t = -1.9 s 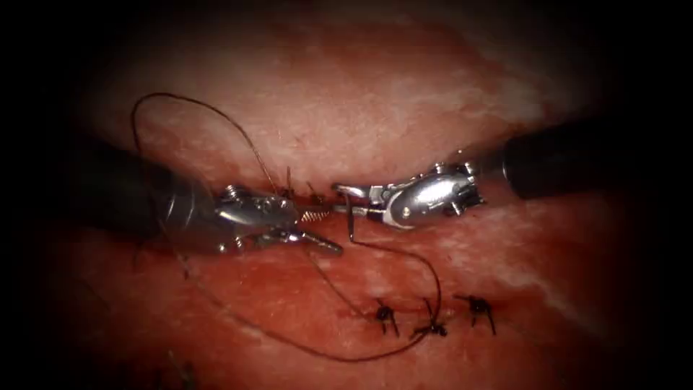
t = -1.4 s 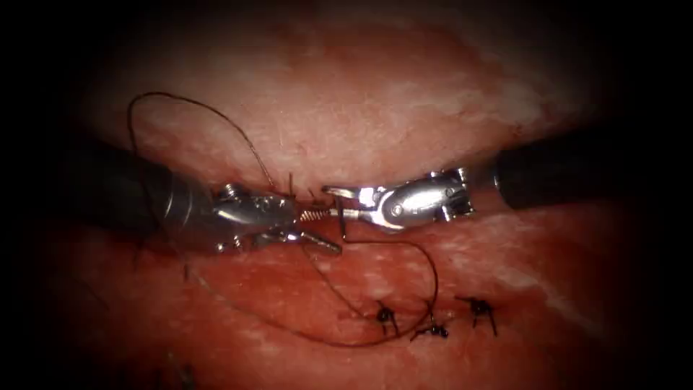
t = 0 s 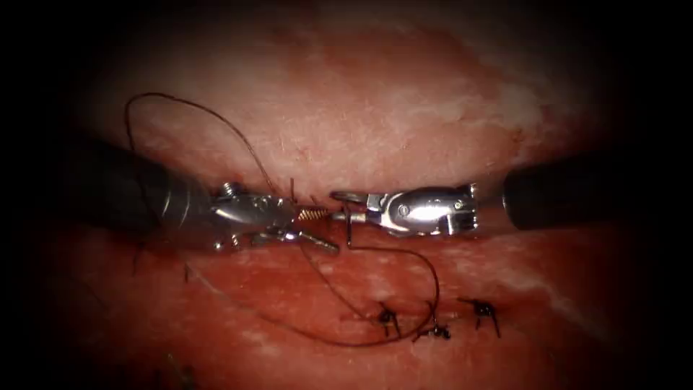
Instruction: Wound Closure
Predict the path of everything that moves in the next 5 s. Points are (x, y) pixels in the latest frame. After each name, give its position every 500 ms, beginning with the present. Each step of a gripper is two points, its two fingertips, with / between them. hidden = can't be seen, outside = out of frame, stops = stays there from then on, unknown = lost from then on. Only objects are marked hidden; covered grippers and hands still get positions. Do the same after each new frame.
curved suture needle: (349, 222) (344, 220) (347, 214) (344, 203) (342, 196) (341, 190) (341, 181) (344, 174) (348, 167) (348, 161) (345, 157)
dark suture thread: (262, 246) (260, 243) (261, 230) (259, 221) (260, 215) (259, 208) (260, 202) (265, 202) (271, 202) (271, 204) (275, 206)
left gripper: (327, 214)/(338, 251) (326, 214)/(338, 250) (327, 214)/(339, 252) (333, 217)/(345, 256) (337, 224)/(349, 264) (334, 229)/(345, 269) (334, 226)/(345, 267) (336, 221)/(346, 260) stops
right gripper: (331, 194)/(332, 217) (328, 194)/(330, 216) (348, 189)/(347, 223) (371, 176)/(364, 220) (363, 162)/(355, 210) (337, 158)/(332, 194) (324, 166)/(324, 184) (326, 160)/(328, 177) (329, 153)/(331, 170) (331, 141)/(335, 159) (336, 124)/(339, 144)

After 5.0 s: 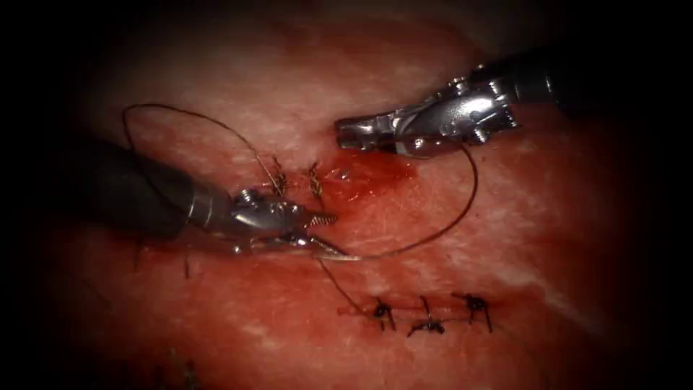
curved suture needle: (345, 157) (345, 157) (345, 156) (345, 156) (345, 175) stops
dark suture thread: (275, 206) (276, 200) (276, 194) (277, 188) (271, 157) (269, 145) (267, 134) (265, 124) (261, 124) (259, 124) (254, 136)
left gripper: (336, 220)/(346, 257) (335, 219)/(346, 256) (335, 218)/(346, 256) (335, 218)/(345, 256) (332, 220)/(343, 258) (336, 213)/(339, 259) (340, 205)/(336, 260) (344, 196)/(333, 258) (347, 178)/(338, 241) (363, 179)/(351, 233) (366, 187)/(359, 214)
right gripper: (336, 124)/(339, 144) (335, 118)/(338, 138) (334, 113)/(337, 133) (334, 108)/(336, 127) (319, 125)/(323, 143) (343, 120)/(344, 145) (367, 115)/(365, 147) (385, 111)/(382, 148) (383, 111)/(380, 148) (378, 112)/(374, 149) (375, 114)/(370, 150)

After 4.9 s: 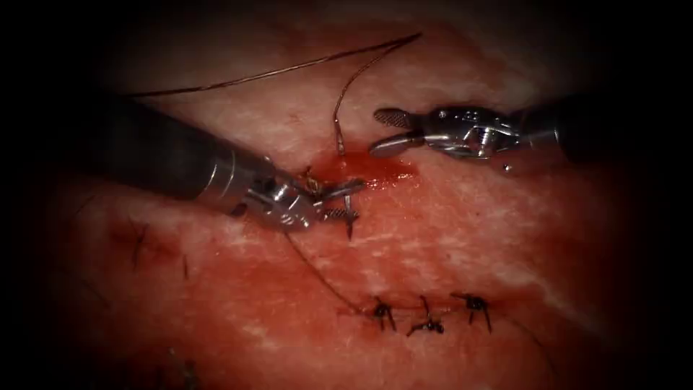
curved suture needle: (345, 179) (343, 160) (349, 218) (370, 229) (335, 128) (363, 171) (369, 180) (370, 185) (370, 191) (380, 178) (390, 165)
dark suture thread: (256, 124) (249, 184) (260, 206) (238, 206) (271, 179) (244, 179) stops
left gripper: (365, 185)/(357, 216) (368, 194)/(366, 207) (376, 235)/(375, 252) (397, 259)/(396, 277) (367, 163)/(366, 179) (392, 203)/(390, 220) (398, 212)/(396, 229) (401, 220)/(400, 236) (404, 227)/(403, 244) (377, 215)/(377, 239) (351, 203)/(351, 234)
right gripper: (375, 114)/(369, 151) (377, 114)/(372, 149) (390, 106)/(383, 142) (388, 125)/(386, 154) (393, 133)/(398, 167) (390, 135)/(395, 155) (354, 151)/(365, 167) (347, 153)/(355, 164) (340, 155)/(345, 160) (356, 134)/(359, 143) (372, 114)/(374, 126)

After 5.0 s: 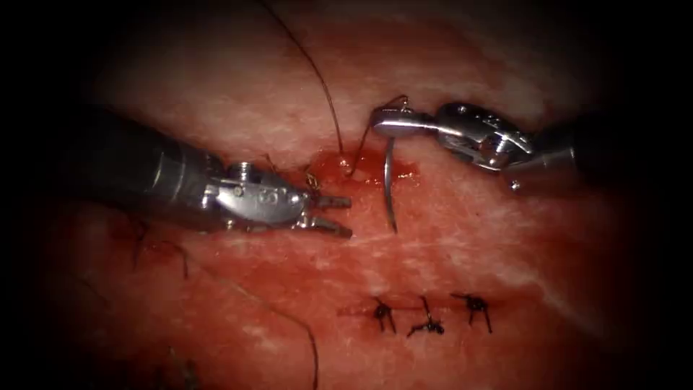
curved suture needle: (390, 165) (383, 149) (378, 145) (378, 144) (376, 146) (366, 150) (357, 154) (348, 158) (346, 167) stops
dark suture thread: (238, 179) (233, 168) (230, 165) (230, 167) (230, 160) (222, 163) (214, 165) (206, 168) (197, 177) (191, 181) (189, 184)
left gripper: (351, 203)/(351, 234) (341, 177)/(343, 199) (338, 175)/(342, 195) (345, 194)/(348, 199) (350, 173)/(352, 179) (346, 181)/(348, 187) (343, 188)/(344, 195) (339, 196)/(340, 203) (340, 211)/(342, 221) (344, 221)/(347, 233) (344, 227)/(346, 239)
right gripper: (372, 114)/(374, 126) (372, 95)/(371, 108) (367, 90)/(366, 104) (368, 88)/(367, 103) (367, 90)/(366, 105) (356, 94)/(354, 109) (344, 98)/(342, 113) (332, 102)/(330, 117) (331, 110)/(329, 125) (329, 111)/(327, 127) (326, 113)/(325, 128)

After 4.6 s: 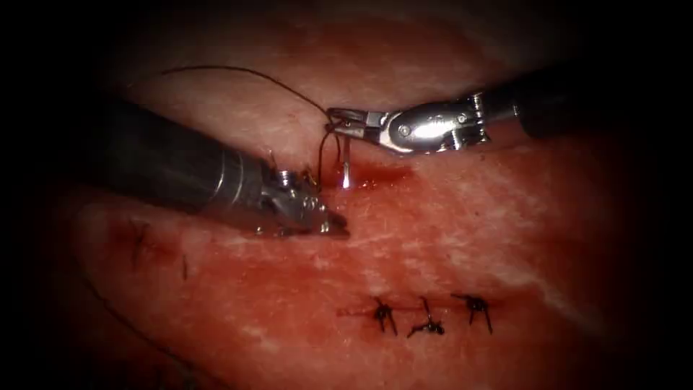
curved suture needle: (346, 166) (346, 169) (345, 173) (344, 175) (345, 174) (346, 173) (349, 175) (350, 184) (351, 192) (352, 197) (350, 205)
left gripper: (345, 222)/(349, 235) (343, 228)/(346, 241) (341, 234)/(343, 246) (340, 238)/(342, 251) (343, 239)/(346, 253) (345, 241)/(349, 256) (346, 243)/(350, 257) (346, 248)/(350, 261) (345, 253)/(349, 265) (345, 257)/(349, 268) (343, 262)/(346, 271)
right gripper: (328, 112)/(327, 127) (326, 114)/(324, 129) (323, 115)/(322, 131) (321, 116)/(319, 131) (321, 111)/(318, 127) (322, 113)/(318, 128) (323, 120)/(318, 133) (321, 135)/(318, 145) (321, 147)/(318, 156) (321, 156)/(318, 164) (317, 166)/(315, 174)

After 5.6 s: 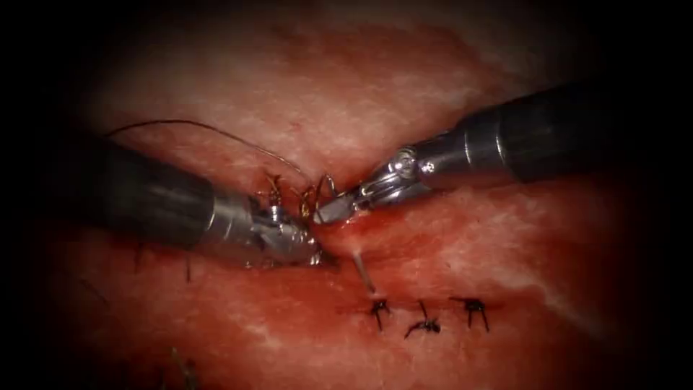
curved suture needle: (353, 239) (359, 231) (356, 200) (356, 198) (362, 208) (383, 238) (365, 244) (348, 247) (338, 250) (333, 256) (332, 258)
dark suture thread: (186, 206) (189, 214) (201, 185) (205, 189) (201, 198) (204, 182) (197, 173) (198, 175) (210, 175) (228, 172) (254, 168)
left gripper: (335, 258)/(338, 268) (334, 237)/(340, 254) (345, 226)/(350, 264) (377, 214)/(380, 248) (387, 214)/(386, 231) (395, 251)/(397, 266) (380, 272)/(380, 287) (365, 280)/(364, 295) (357, 284)/(354, 301) (352, 290)/(349, 311) (352, 291)/(350, 315)
right gripper: (315, 213)/(315, 220) (332, 189)/(331, 200) (419, 145)/(411, 175) (416, 147)/(409, 176) (414, 150)/(406, 178) (408, 152)/(400, 183) (388, 184)/(384, 202) (362, 204)/(361, 231) (352, 199)/(351, 239) (349, 192)/(350, 234) (329, 196)/(328, 242)

